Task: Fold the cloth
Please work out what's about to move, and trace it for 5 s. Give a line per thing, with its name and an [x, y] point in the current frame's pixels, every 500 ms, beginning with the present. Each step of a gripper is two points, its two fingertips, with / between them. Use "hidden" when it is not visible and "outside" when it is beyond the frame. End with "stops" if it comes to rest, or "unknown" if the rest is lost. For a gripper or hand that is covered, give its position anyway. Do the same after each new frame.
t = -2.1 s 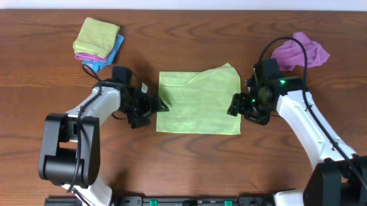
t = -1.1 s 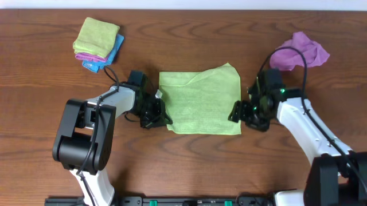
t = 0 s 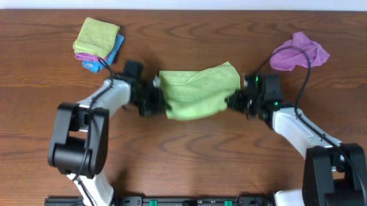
green cloth: [199, 92] [195, 54] [192, 60] [190, 75] [188, 85] [188, 77] [191, 74] stops
robot's left gripper: [171, 107]/[171, 107] [162, 42]/[163, 42] [156, 80]/[156, 80] [154, 110]/[155, 110] [154, 104]/[155, 104] [153, 73]/[153, 73] [146, 64]/[147, 63] [146, 64]/[148, 63] [145, 62]/[154, 55] [155, 63]/[163, 57] [164, 63]/[166, 61]
robot's right gripper: [225, 98]/[225, 98] [232, 40]/[232, 40] [227, 79]/[227, 79] [226, 107]/[226, 107] [225, 94]/[225, 94] [223, 74]/[223, 74] [227, 63]/[227, 63] [218, 66]/[232, 67] [215, 53]/[239, 56] [215, 61]/[238, 65] [215, 62]/[238, 65]

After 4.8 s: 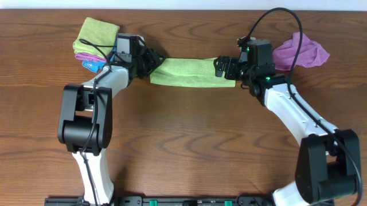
green cloth: [193, 73] [191, 73] [189, 74] [187, 75] [186, 76] [186, 76] [186, 76] [184, 75] [182, 75] [180, 75] [177, 71]
robot's left gripper: [159, 64]/[165, 58] [165, 62]/[166, 62] [160, 62]/[160, 62] [155, 71]/[155, 71] [141, 75]/[156, 65] [159, 63]/[160, 63] [160, 73]/[161, 72] [160, 78]/[160, 78] [159, 78]/[160, 78] [158, 75]/[158, 75] [159, 73]/[159, 73]
robot's right gripper: [215, 62]/[238, 65] [215, 65]/[238, 69] [215, 66]/[238, 70] [215, 68]/[239, 72] [215, 68]/[239, 72] [215, 72]/[238, 78] [213, 73]/[234, 81] [213, 72]/[234, 80] [212, 73]/[219, 77] [206, 66]/[206, 66] [200, 57]/[200, 57]

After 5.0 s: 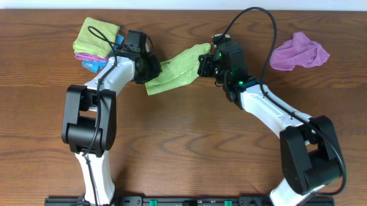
green cloth: [177, 71] [175, 71] [172, 71] [167, 72] [162, 73] stops
robot's left gripper: [159, 73]/[159, 73] [172, 64]/[173, 64] [178, 71]/[179, 71] [161, 64]/[162, 64] [146, 57]/[147, 57] [139, 56]/[140, 56] [124, 66]/[137, 54] [126, 80]/[142, 64] [134, 97]/[148, 80] [140, 96]/[153, 79] [143, 95]/[156, 77]
robot's right gripper: [200, 57]/[200, 57] [199, 58]/[199, 58] [189, 58]/[189, 58] [176, 65]/[176, 65] [168, 72]/[168, 72] [142, 83]/[152, 78] [146, 77]/[170, 66] [202, 79]/[230, 73] [230, 107]/[257, 105] [232, 117]/[258, 119] [232, 117]/[258, 119]

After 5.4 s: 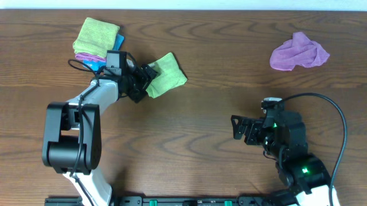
green cloth: [163, 76] [155, 55] [126, 23] [102, 21] [98, 29] [98, 31] [97, 32] stops
robot's left gripper: [149, 90]/[159, 75] [157, 70]/[157, 69] [117, 12]/[117, 11] [95, 11]/[95, 11] [97, 29]/[97, 29] [85, 53]/[94, 40] [79, 59]/[92, 40] [73, 59]/[91, 41] [65, 69]/[89, 53] [54, 87]/[85, 76] [73, 104]/[103, 99]

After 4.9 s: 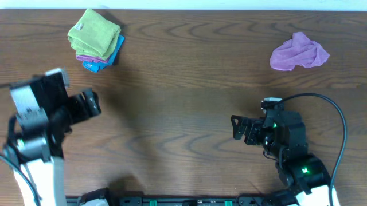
robot's left gripper: [68, 102]/[97, 94] [94, 130]/[122, 130] [91, 137]/[119, 136] stops
robot's right gripper: [232, 117]/[258, 119] [232, 117]/[258, 119] [232, 117]/[258, 119] [232, 117]/[258, 119] [233, 117]/[258, 119] [245, 125]/[273, 128] [261, 137]/[291, 139] [262, 141]/[292, 144] stops

